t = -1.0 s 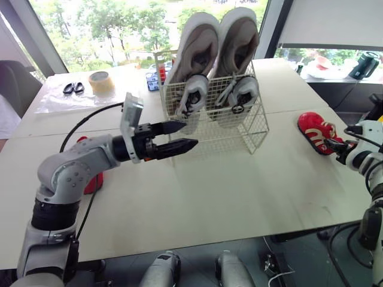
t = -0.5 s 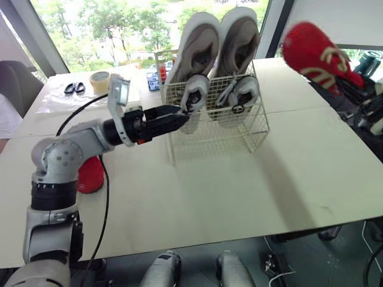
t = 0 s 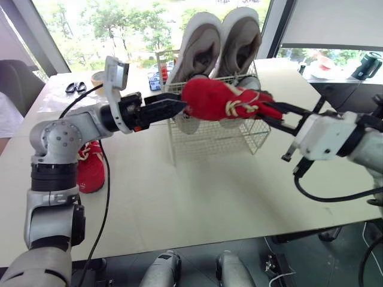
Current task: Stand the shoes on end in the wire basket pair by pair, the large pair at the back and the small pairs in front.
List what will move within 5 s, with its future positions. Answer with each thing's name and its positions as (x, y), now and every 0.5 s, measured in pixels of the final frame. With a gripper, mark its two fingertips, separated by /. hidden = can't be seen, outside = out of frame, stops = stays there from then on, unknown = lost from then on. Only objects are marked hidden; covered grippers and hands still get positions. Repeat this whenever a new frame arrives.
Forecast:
small red shoe: (229, 102) (206, 118) (209, 101) (219, 77) (231, 87) (243, 98) (248, 108) (250, 117) (251, 120) stops
small red shoe: (90, 165) (90, 165) (90, 165) (90, 165) (90, 165) (90, 165) (90, 165) (90, 165) (91, 163) (93, 161) (95, 158)
left gripper: (182, 97)/(187, 104) (183, 111)/(189, 115) (184, 101)/(190, 102) (192, 85)/(197, 85) (190, 104)/(198, 110) (187, 122)/(199, 135) (183, 127)/(198, 142) (179, 122)/(195, 138) (159, 128)/(171, 142) (128, 141)/(133, 152) (97, 154)/(96, 163)
right gripper: (261, 103)/(257, 115) (235, 112)/(233, 125) (253, 76)/(237, 109) (218, 78)/(225, 83) (233, 86)/(233, 94) (248, 93)/(242, 105) (263, 94)/(253, 112) (278, 92)/(265, 118) (267, 92)/(256, 125) (238, 94)/(232, 133) (209, 96)/(208, 142)

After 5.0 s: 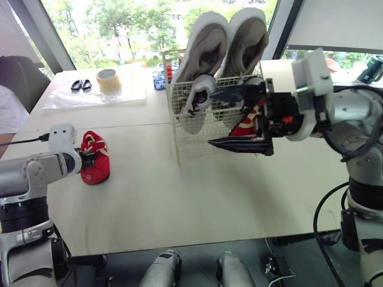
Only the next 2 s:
small red shoe: (95, 158) (141, 43) (190, 67) (201, 91) (212, 116)
left gripper: (97, 154)/(96, 163) (133, 44)/(142, 56) (181, 75)/(189, 84) (183, 94)/(199, 106) (185, 114)/(210, 128)
right gripper: (209, 96)/(208, 142) (222, 94)/(217, 136) (234, 96)/(226, 135) (232, 95)/(224, 134) (231, 94)/(223, 133)

